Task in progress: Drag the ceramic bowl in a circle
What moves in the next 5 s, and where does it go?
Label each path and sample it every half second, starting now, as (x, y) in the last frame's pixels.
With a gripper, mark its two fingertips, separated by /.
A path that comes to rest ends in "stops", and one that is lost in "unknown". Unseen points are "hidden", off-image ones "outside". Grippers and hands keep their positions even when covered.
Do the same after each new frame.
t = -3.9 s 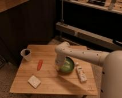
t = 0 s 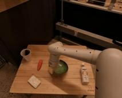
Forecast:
green ceramic bowl: (59, 67) (63, 67) (65, 65) (65, 65) (64, 65) (63, 66) (63, 66) (62, 67) (62, 67) (61, 68) (60, 68)
robot's right gripper: (52, 73)/(52, 73) (55, 72)/(55, 72) (57, 70)/(57, 70) (63, 67)/(63, 67) (66, 72)/(66, 72) (61, 83)/(60, 84) (50, 94)/(49, 95) (50, 94)/(50, 94) (50, 86)/(49, 86) (52, 80)/(52, 81) (54, 78)/(54, 79)

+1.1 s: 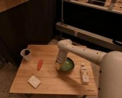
green ceramic bowl: (65, 64) (64, 65) (64, 65) (63, 66) (63, 66) (62, 67) (61, 67) (61, 68) (60, 68) (60, 69) (59, 69)
robot's right gripper: (58, 69)/(58, 69) (64, 67)/(64, 68) (66, 74)/(65, 74) (59, 86)/(58, 87) (49, 95)/(49, 96) (51, 92)/(50, 93) (51, 85)/(50, 85) (52, 80)/(52, 80) (53, 78)/(53, 79) (50, 76)/(49, 76) (53, 74)/(53, 75)

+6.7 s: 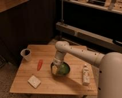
robot's right gripper: (55, 73)/(54, 74) (56, 63)/(56, 64) (61, 62)/(60, 62) (66, 63)/(65, 63) (64, 66)/(63, 67) (60, 71)/(60, 71) (57, 74)/(56, 75) (52, 74)/(52, 74) (51, 73)/(51, 74) (56, 72)/(55, 72) (52, 72)/(51, 73)

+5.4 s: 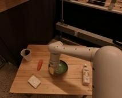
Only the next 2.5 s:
green ceramic bowl: (58, 67) (63, 66) (62, 65) (56, 58) (61, 55) (67, 56)
robot's right gripper: (53, 73)/(52, 74) (57, 72)/(57, 73) (55, 70)/(55, 71) (52, 61)/(51, 61) (57, 61)/(56, 61) (62, 63)/(61, 63)

